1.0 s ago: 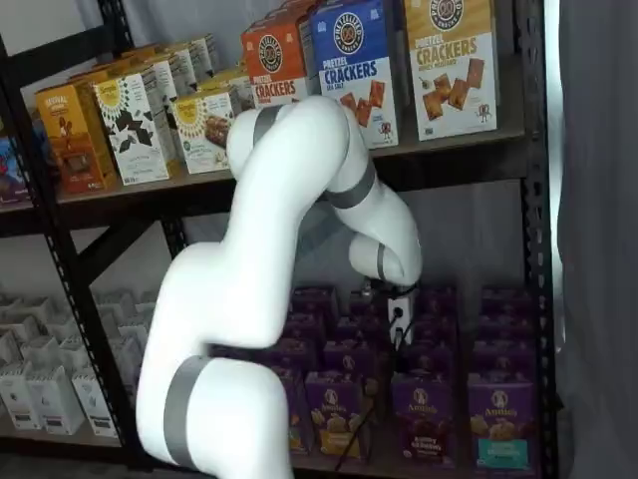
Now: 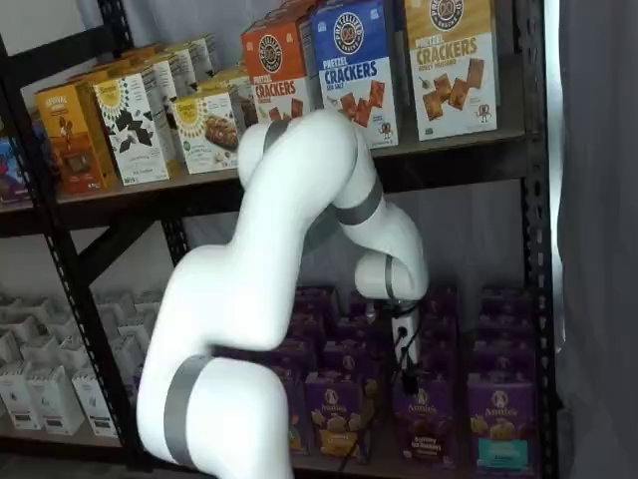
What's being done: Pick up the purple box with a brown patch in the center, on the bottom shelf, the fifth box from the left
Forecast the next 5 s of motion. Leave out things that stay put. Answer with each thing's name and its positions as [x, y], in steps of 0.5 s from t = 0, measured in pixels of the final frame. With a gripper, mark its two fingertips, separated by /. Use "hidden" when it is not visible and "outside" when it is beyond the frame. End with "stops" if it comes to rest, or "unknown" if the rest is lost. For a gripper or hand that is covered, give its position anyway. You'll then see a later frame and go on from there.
purple box with brown patch: [424, 419] [424, 419] [424, 419] [424, 420] [425, 421] [425, 419] [423, 421] [419, 426] [405, 430] [383, 440] [350, 448]
gripper: [410, 388]/[413, 356] [416, 395]/[419, 363] [419, 401]/[422, 369] [422, 403]/[424, 373] [423, 400]/[425, 379] [424, 398]/[425, 383] [422, 401]/[423, 387] [417, 403]/[419, 390] [404, 407]/[406, 394] [382, 417]/[384, 403] [347, 425]/[351, 411]

